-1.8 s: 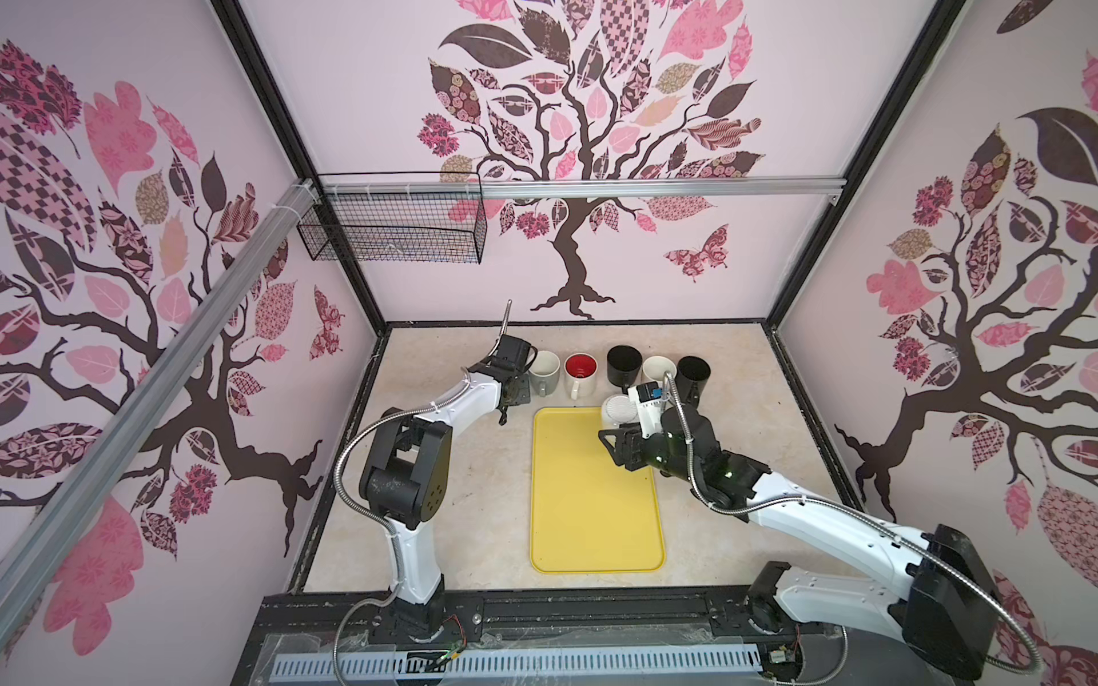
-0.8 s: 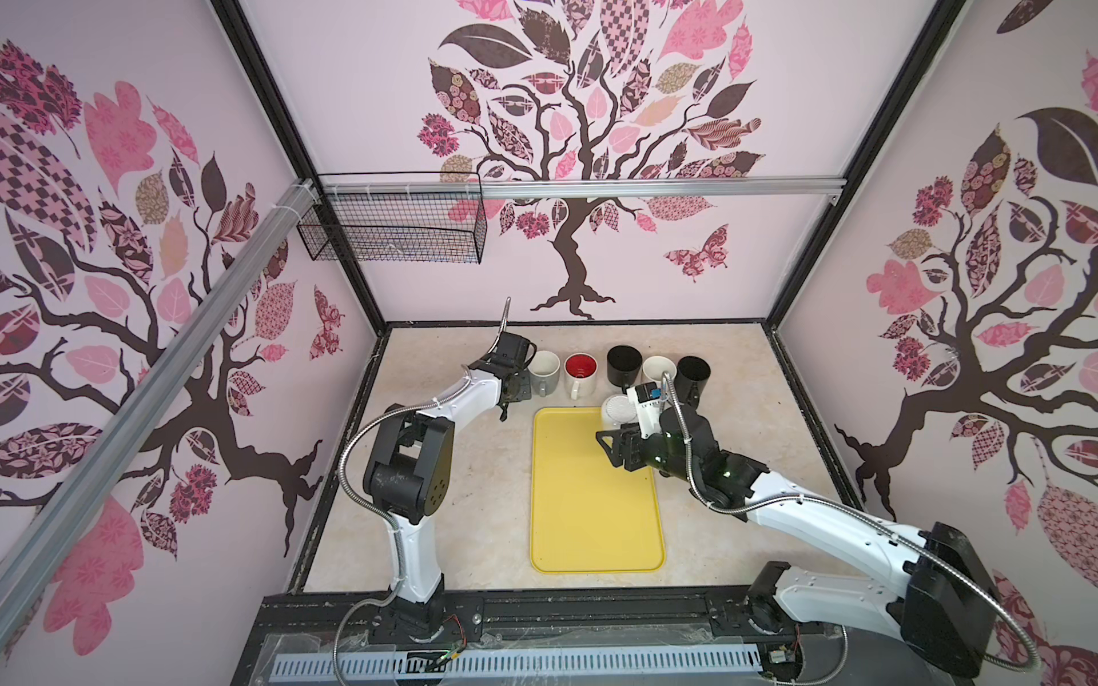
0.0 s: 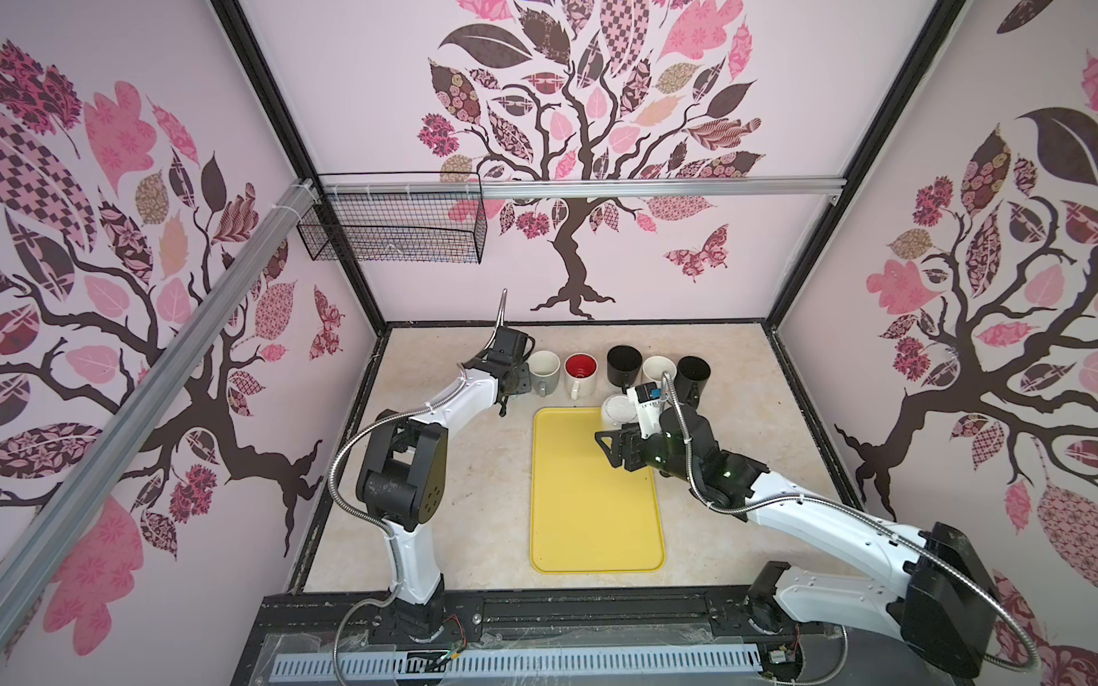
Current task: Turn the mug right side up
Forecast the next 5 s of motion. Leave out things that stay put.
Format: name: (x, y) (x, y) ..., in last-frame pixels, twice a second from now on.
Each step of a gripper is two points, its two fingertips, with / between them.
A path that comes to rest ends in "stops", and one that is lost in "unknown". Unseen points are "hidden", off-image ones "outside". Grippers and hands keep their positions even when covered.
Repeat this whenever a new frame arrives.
left gripper: (506, 389)/(523, 389) (503, 376)/(523, 376) (513, 400)/(531, 404) (520, 420)/(532, 426) (529, 432)/(534, 439) stops
right gripper: (595, 434)/(604, 446) (597, 436)/(606, 446) (587, 439)/(597, 451) (594, 433)/(605, 444) (605, 424)/(618, 434) stops

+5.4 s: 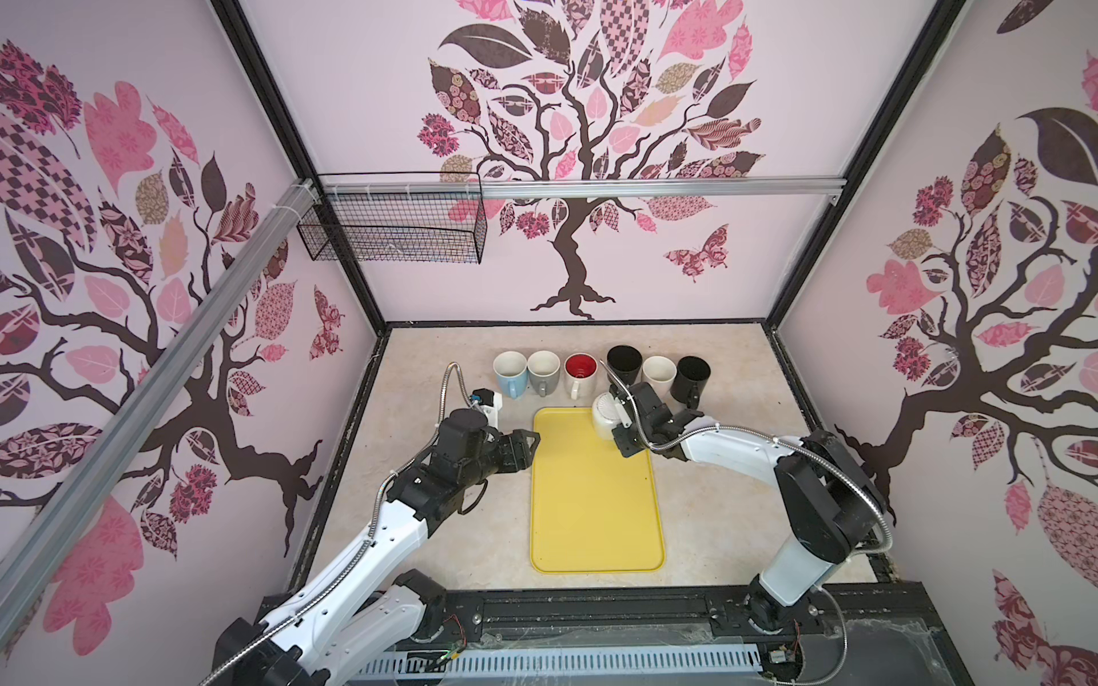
white mug: (609, 415) (606, 422) (598, 403) (591, 384) (585, 370) (577, 372) (564, 380) (550, 386) (540, 389) stops
right gripper: (612, 429)/(619, 432) (611, 441)/(618, 444) (605, 426)/(611, 431) (600, 410)/(604, 418) (595, 399)/(599, 408) (587, 400)/(591, 408) (575, 406)/(578, 414) (563, 414)/(566, 421) (554, 417)/(558, 425) (551, 418)/(554, 427) (546, 421)/(549, 431)

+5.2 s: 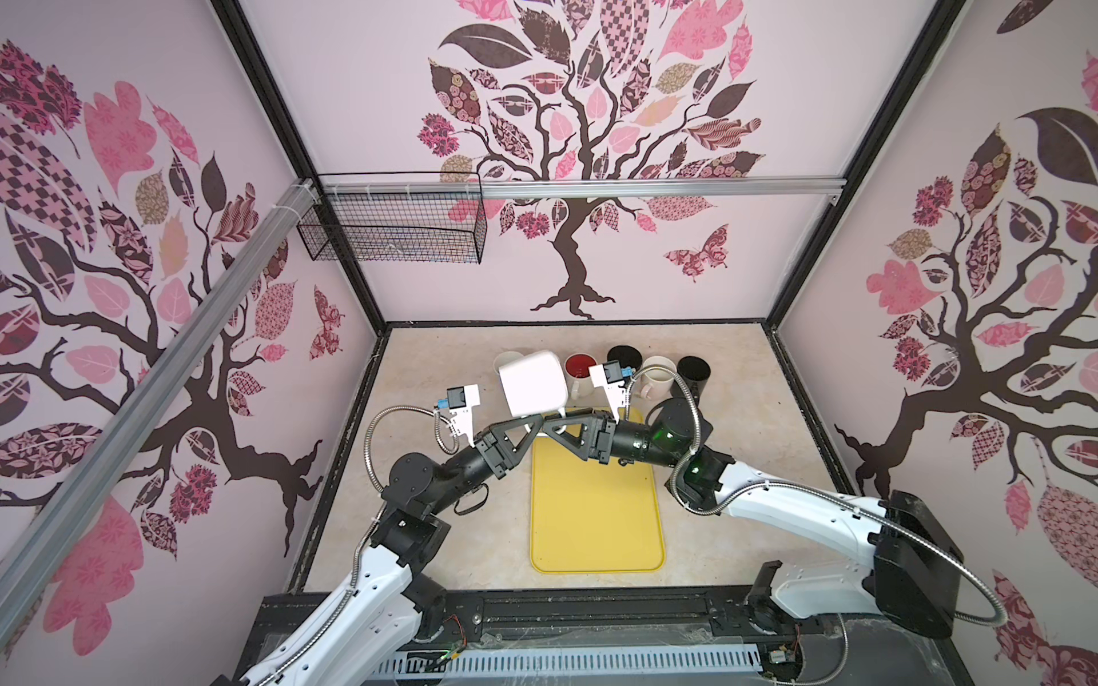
white mug: (534, 386) (516, 378) (498, 362) (453, 352) (449, 362) (458, 371) (467, 378) (473, 382) stops
left gripper: (539, 418)/(542, 424) (520, 407)/(525, 412) (497, 384)/(504, 388) (453, 369)/(463, 370) (451, 379)/(461, 379) (460, 390)/(470, 390) (470, 399)/(479, 399) (476, 404)/(485, 404) (478, 405)/(487, 405) (476, 402)/(491, 402) (472, 390)/(491, 390)
right gripper: (544, 422)/(547, 432) (562, 418)/(547, 435) (583, 417)/(579, 433) (595, 430)/(604, 442) (596, 433)/(604, 445) stops

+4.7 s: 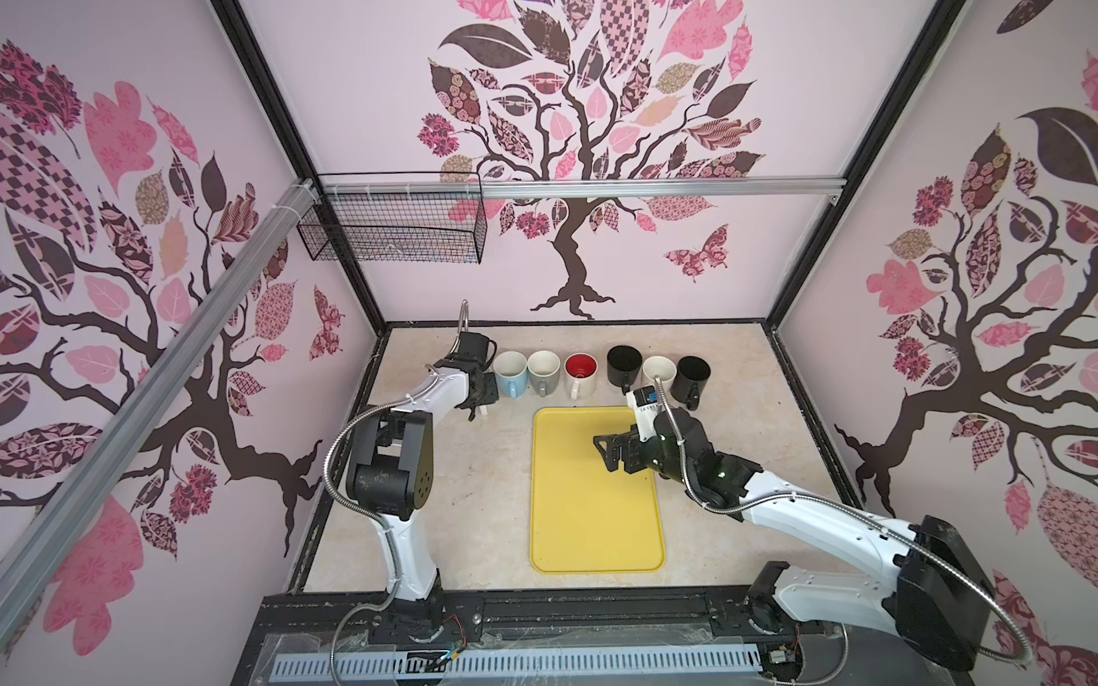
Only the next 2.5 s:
left gripper: (475, 401)/(492, 401) (470, 382)/(491, 382) (460, 393)/(480, 393) (430, 396)/(464, 395) (416, 402)/(456, 400) (408, 405)/(451, 403)
right gripper: (594, 437)/(602, 449) (590, 439)/(599, 451) (588, 439)/(597, 451) (624, 430)/(643, 439) (671, 418)/(708, 423) (700, 412)/(746, 413)

